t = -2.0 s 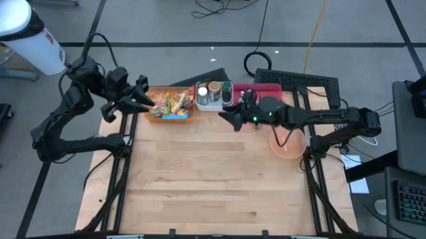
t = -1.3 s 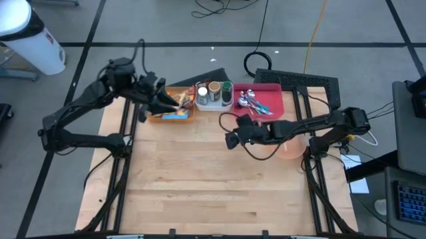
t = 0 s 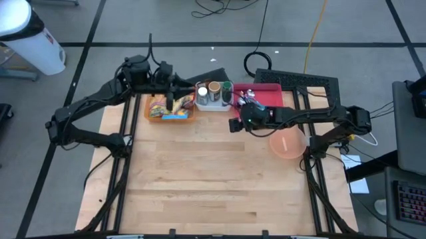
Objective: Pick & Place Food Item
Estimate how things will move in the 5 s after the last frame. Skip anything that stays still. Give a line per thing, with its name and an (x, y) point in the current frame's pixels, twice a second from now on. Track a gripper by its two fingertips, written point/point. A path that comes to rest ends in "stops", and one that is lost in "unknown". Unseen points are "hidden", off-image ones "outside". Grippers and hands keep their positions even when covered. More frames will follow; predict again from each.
small spice jar with brown lid: hidden hidden (257, 123) (257, 123) (257, 123) (257, 123) (256, 124) (249, 125) (242, 127) (217, 120) (215, 115)
robot's left gripper: (195, 86)/(195, 90) (194, 71)/(195, 75) (186, 64)/(187, 68) (183, 59)/(184, 63) (189, 70)/(190, 73) (190, 72)/(190, 76) (192, 76)/(191, 80) (192, 77)/(191, 81) (192, 76)/(191, 81) (192, 76)/(191, 81) (194, 86)/(193, 90)
robot's right gripper: (230, 125)/(238, 124) (225, 123)/(231, 119) (244, 126)/(252, 124) (256, 123)/(265, 123) (255, 123)/(264, 125) (255, 124)/(264, 126) (255, 125)/(264, 126) (255, 125)/(262, 126) (235, 125)/(241, 125) (212, 123)/(217, 121) (211, 116)/(214, 111)

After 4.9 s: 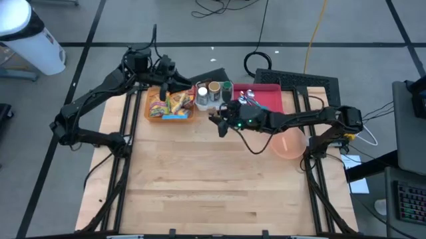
small spice jar with brown lid: (214, 114) (220, 118) (224, 121) (227, 121) (228, 121) (228, 120) (228, 119) (228, 118) (228, 118) (231, 115) (220, 95)
robot's left gripper: (192, 83)/(191, 87) (206, 96)/(205, 101) (224, 113)/(224, 121) (227, 114)/(228, 122) (225, 114)/(227, 122) (227, 116)/(229, 124) (230, 116)/(231, 123) (231, 115)/(231, 122) (231, 116)/(231, 123) (233, 112)/(233, 119) (220, 93)/(222, 100)
robot's right gripper: (210, 117)/(214, 113) (217, 123)/(219, 116) (227, 130)/(226, 123) (229, 131)/(228, 124) (228, 127)/(228, 119) (227, 127)/(227, 120) (228, 127)/(227, 120) (228, 127)/(228, 120) (228, 128)/(228, 120) (228, 126)/(228, 116) (238, 116)/(240, 105)

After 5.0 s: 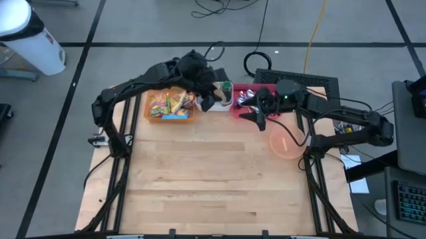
robot's left gripper: (220, 93)/(222, 100) (211, 85)/(215, 92) (209, 86)/(215, 91) (208, 95)/(214, 99) (208, 101)/(215, 103) (208, 98)/(215, 101) (209, 98)/(216, 101) (209, 99)/(216, 102) (207, 101)/(214, 104) (206, 101)/(216, 104) (211, 102)/(221, 105)
robot's right gripper: (238, 116)/(240, 105) (242, 108)/(247, 98) (244, 113)/(249, 105) stops

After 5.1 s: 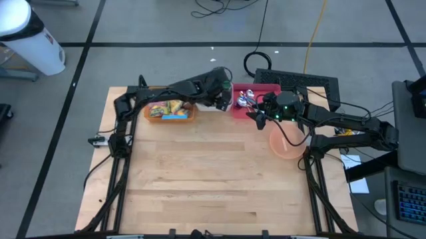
robot's left gripper: (212, 100)/(222, 103) (199, 75)/(205, 78) (156, 65)/(159, 67) (154, 91)/(155, 94) (152, 104)/(152, 106) (155, 105)/(156, 108) (156, 105)/(157, 107) (159, 107)/(160, 109) stops
robot's right gripper: (246, 113)/(251, 106) (247, 111)/(252, 104) (274, 92)/(277, 87) (291, 93)/(294, 90) (306, 96)/(307, 95) (283, 99)/(283, 99) (278, 104)/(278, 104) (276, 108)/(276, 108) stops

